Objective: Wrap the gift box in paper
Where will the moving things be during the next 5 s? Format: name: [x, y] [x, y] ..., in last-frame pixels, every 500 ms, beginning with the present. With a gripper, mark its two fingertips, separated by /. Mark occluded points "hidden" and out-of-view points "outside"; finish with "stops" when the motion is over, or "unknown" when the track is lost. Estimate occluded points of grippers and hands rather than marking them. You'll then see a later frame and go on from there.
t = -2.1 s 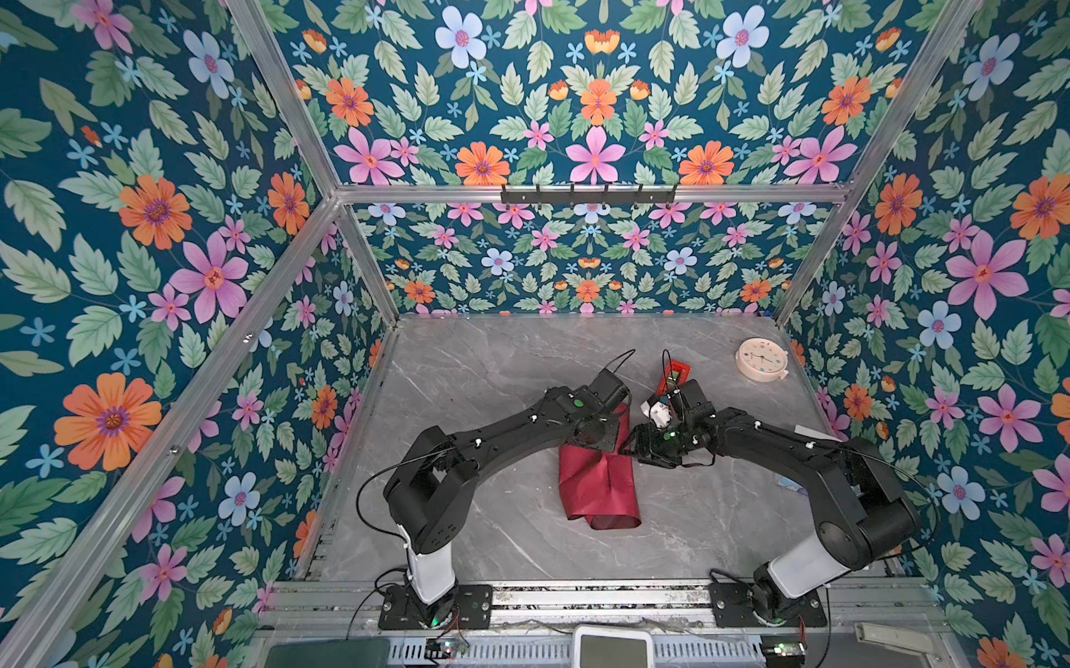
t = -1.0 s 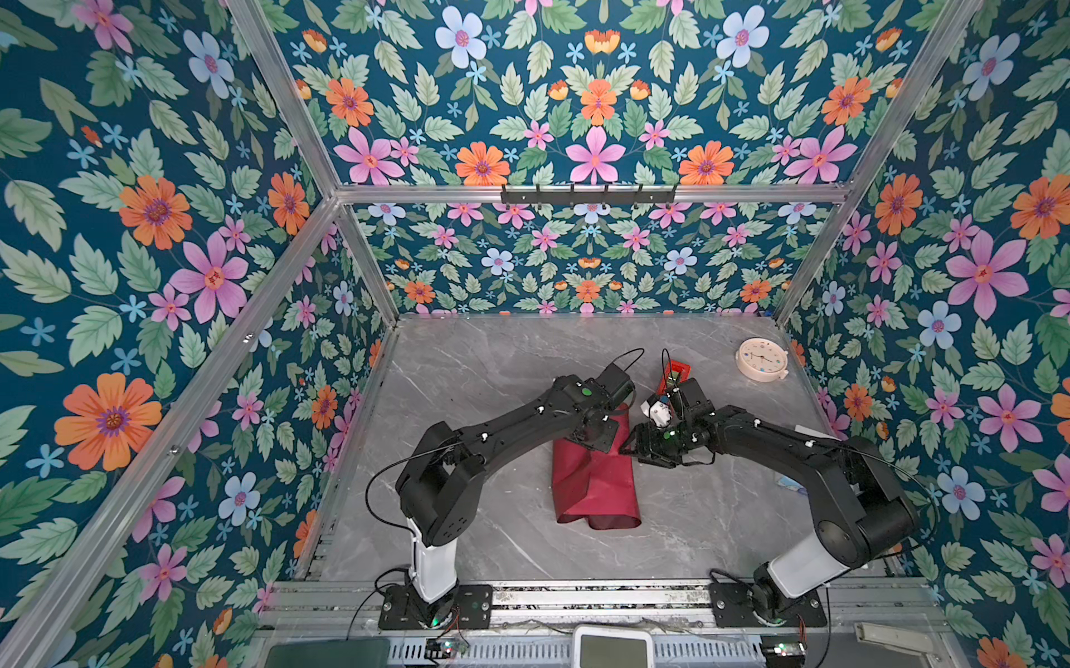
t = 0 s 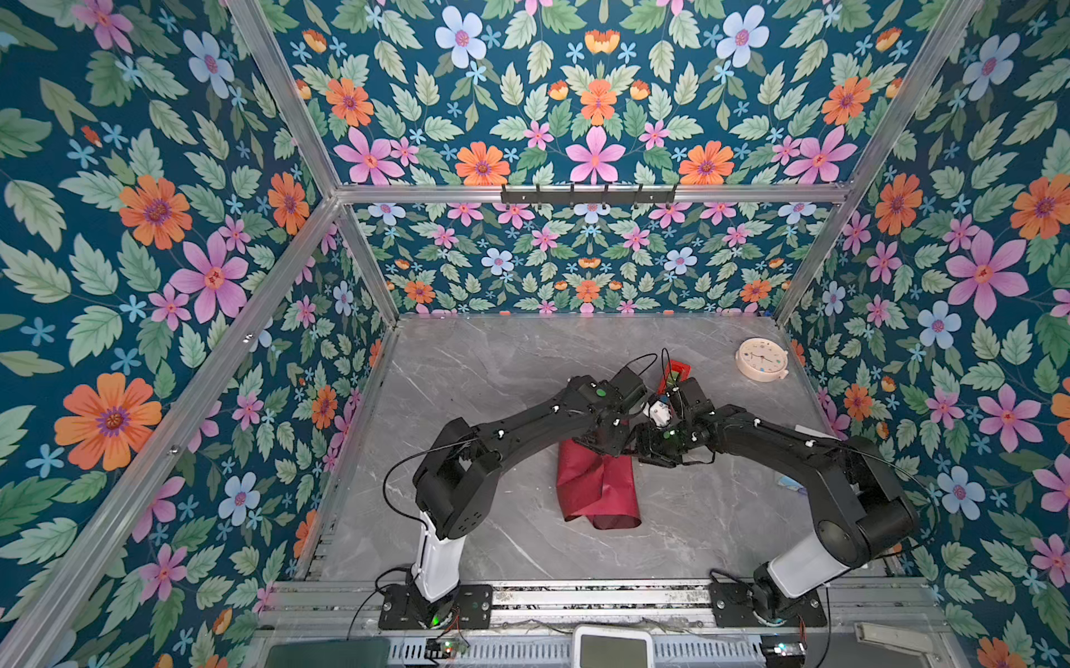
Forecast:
robot's left gripper: [604, 447]/[604, 447] [609, 446]/[610, 446] [615, 445]/[615, 445] [614, 444]/[614, 444] [614, 444]/[616, 445] [612, 442]/[623, 444] [613, 437]/[628, 439] [613, 437]/[637, 441] [613, 436]/[642, 441] [614, 434]/[644, 438] [588, 424]/[620, 428]
robot's right gripper: [620, 451]/[638, 459] [620, 451]/[638, 459] [620, 452]/[638, 460] [620, 452]/[637, 460] [620, 451]/[637, 460] [622, 450]/[642, 458] [637, 430]/[656, 440] [630, 411]/[651, 423] [619, 416]/[640, 429] [623, 422]/[640, 432] [624, 423]/[640, 432]

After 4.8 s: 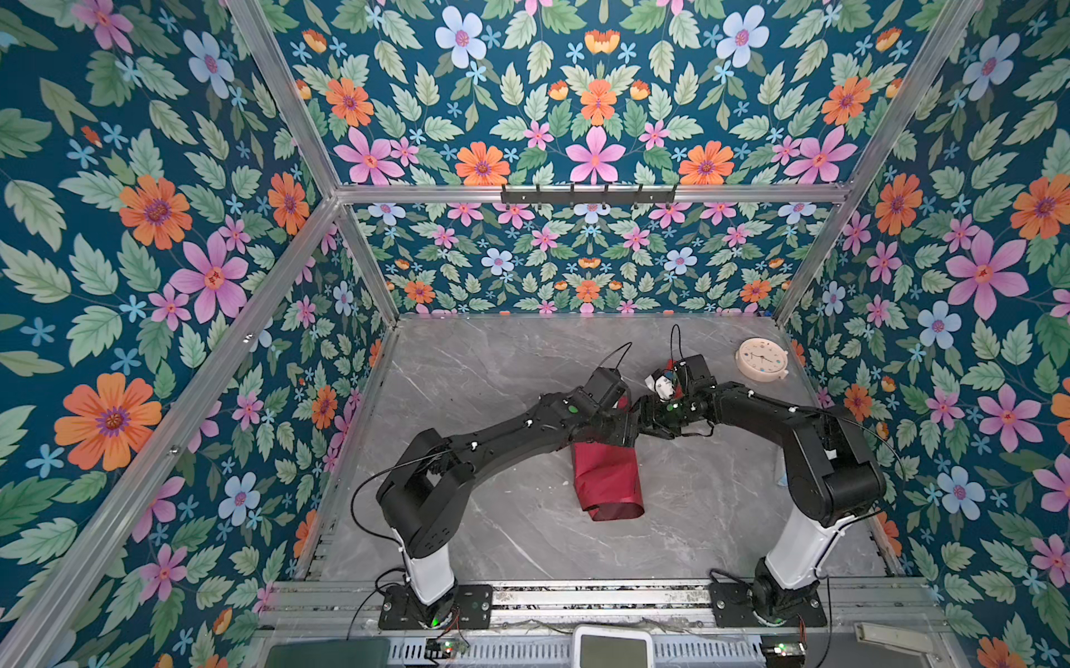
robot's left gripper: [607, 429]/[638, 433] [562, 438]/[595, 437] [567, 445]/[599, 445] [567, 445]/[599, 444] [566, 438]/[599, 437] [565, 443]/[597, 441] [566, 443]/[597, 441] [567, 441]/[599, 439] [569, 443]/[599, 441] [569, 443]/[599, 441] [560, 437]/[588, 434]
robot's right gripper: [624, 423]/[640, 432] [625, 423]/[641, 432] [628, 417]/[646, 426] [623, 446]/[648, 454] [628, 451]/[646, 457] [629, 440]/[648, 447] [623, 433]/[640, 439] [621, 433]/[636, 437] [623, 425]/[640, 430] [618, 437]/[635, 441] [606, 433]/[621, 437]

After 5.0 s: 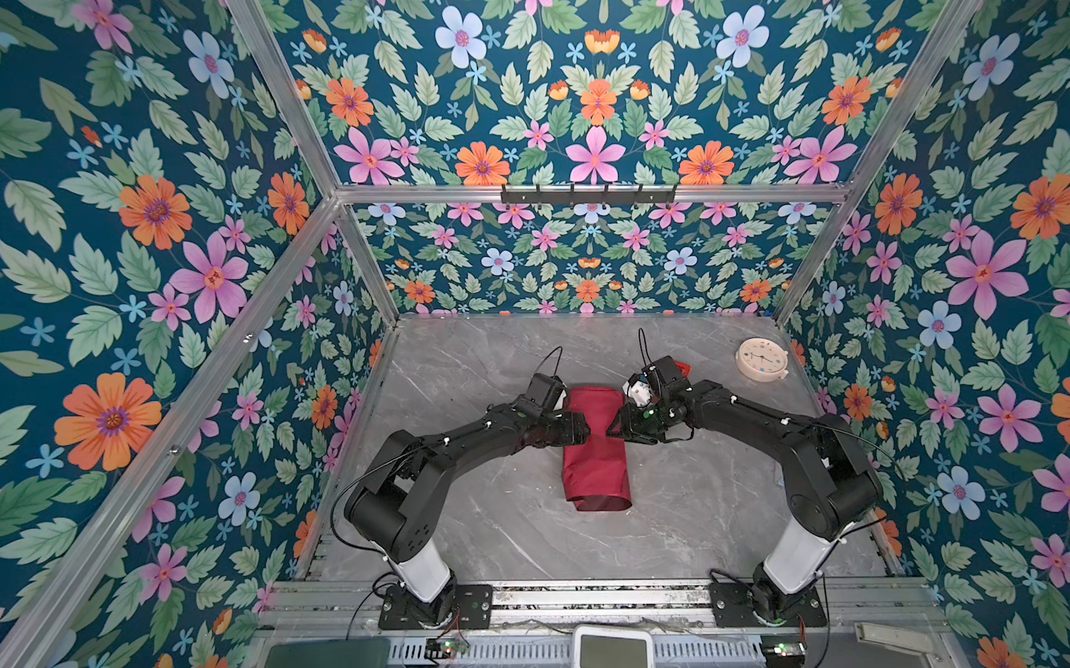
robot's right gripper: [606, 433]/[621, 437] [603, 426]/[618, 430] [630, 405]/[648, 412] [669, 386]/[681, 397] [664, 386]/[673, 396] [660, 387]/[666, 395] [663, 391]/[669, 399] [660, 391]/[665, 398] [662, 392]/[664, 397] stops

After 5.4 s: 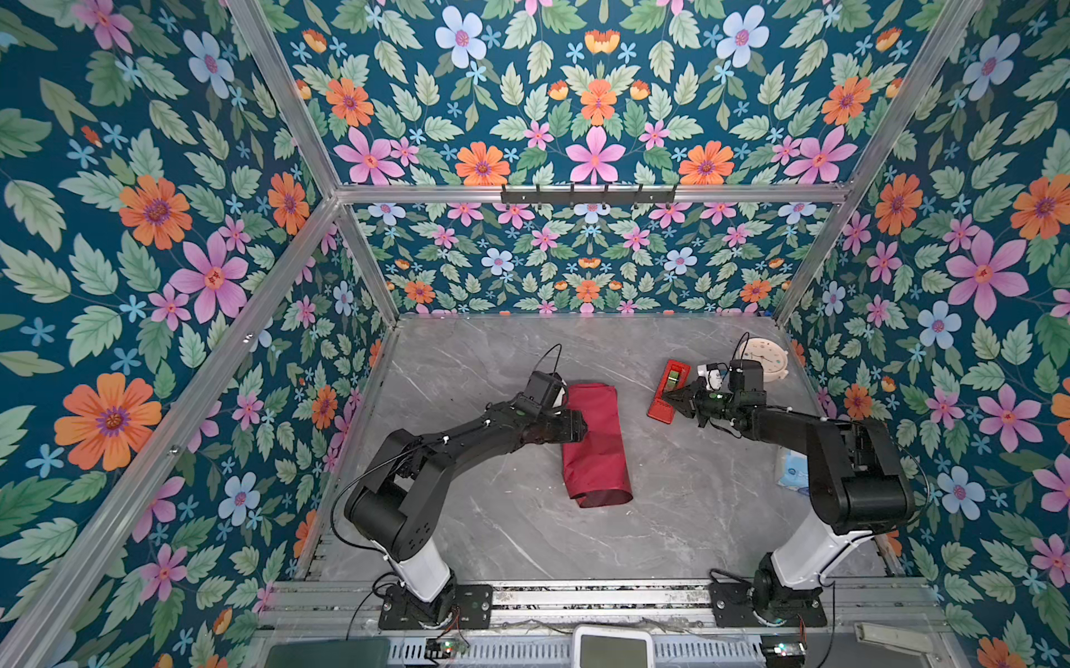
robot's right gripper: [662, 395]/[662, 395] [660, 397]/[660, 397] [656, 407]/[656, 407] [655, 415]/[655, 415] [657, 419]/[657, 419] [664, 420]/[665, 420] [676, 419]/[676, 419] [672, 394]/[679, 403] [668, 388]/[673, 397] stops

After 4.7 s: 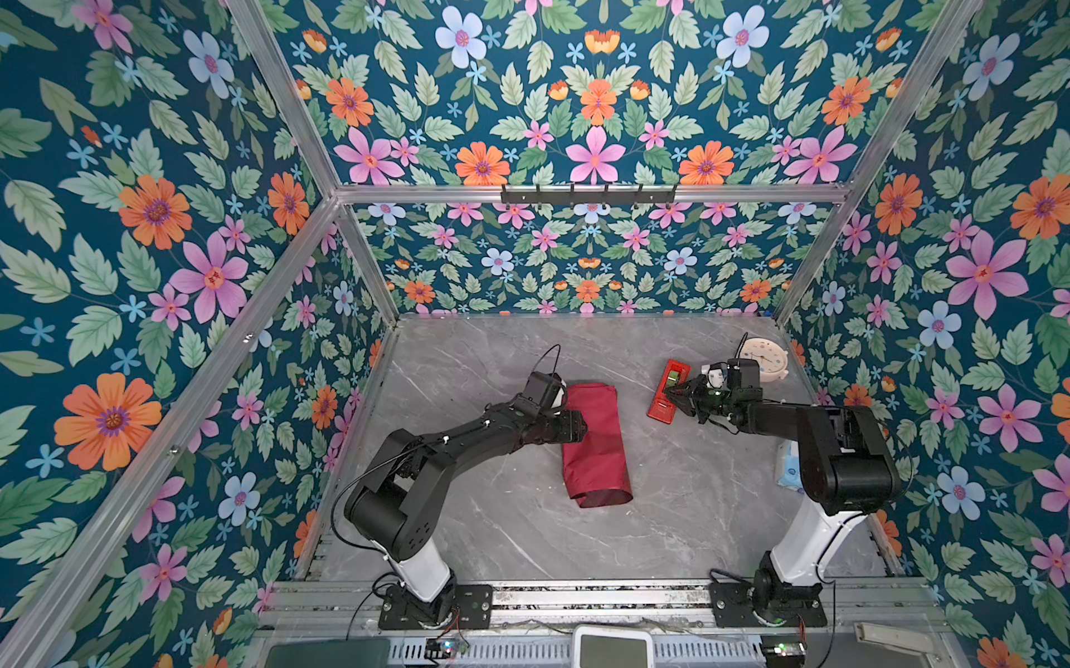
robot's right gripper: [667, 391]/[668, 395] [666, 393]/[666, 393] [667, 390]/[667, 390] [664, 393]/[664, 393] [661, 395]/[661, 395] [658, 405]/[658, 405] [658, 401]/[658, 402] [658, 394]/[658, 394] [651, 403]/[651, 403] [647, 415]/[647, 415] [644, 420]/[644, 420]

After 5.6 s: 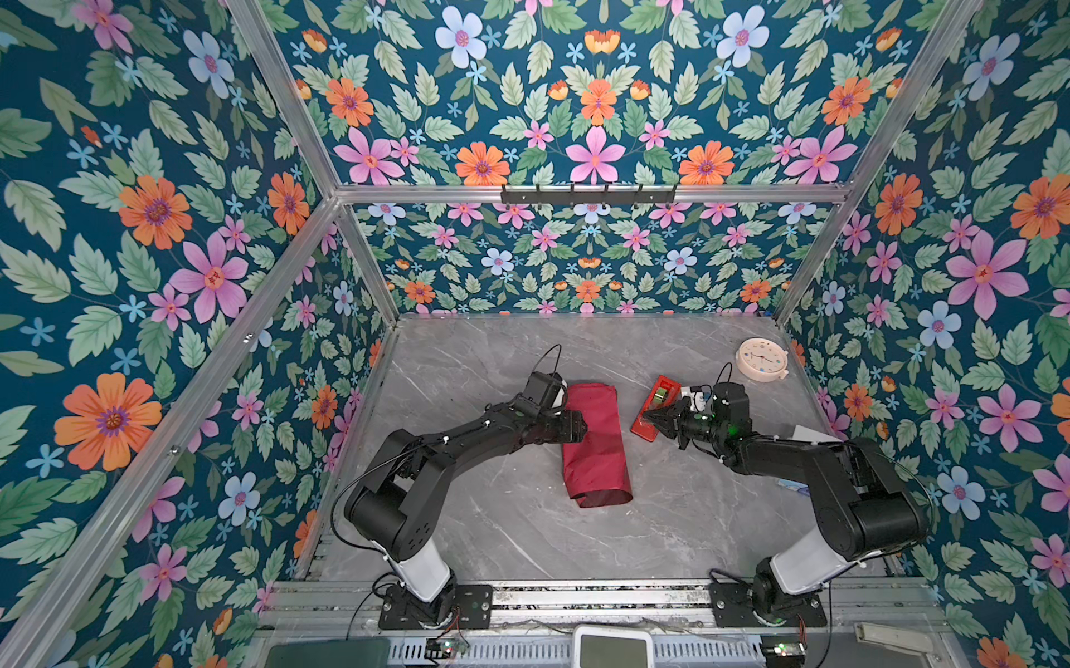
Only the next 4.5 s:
robot's right gripper: [643, 413]/[643, 414] [638, 425]/[638, 425] [635, 433]/[635, 433] [637, 435]/[637, 435] [642, 435]/[642, 436] [646, 436]/[646, 436] [656, 444]/[656, 444] [645, 434]/[645, 434] [615, 424]/[615, 424] [621, 425]/[622, 425]

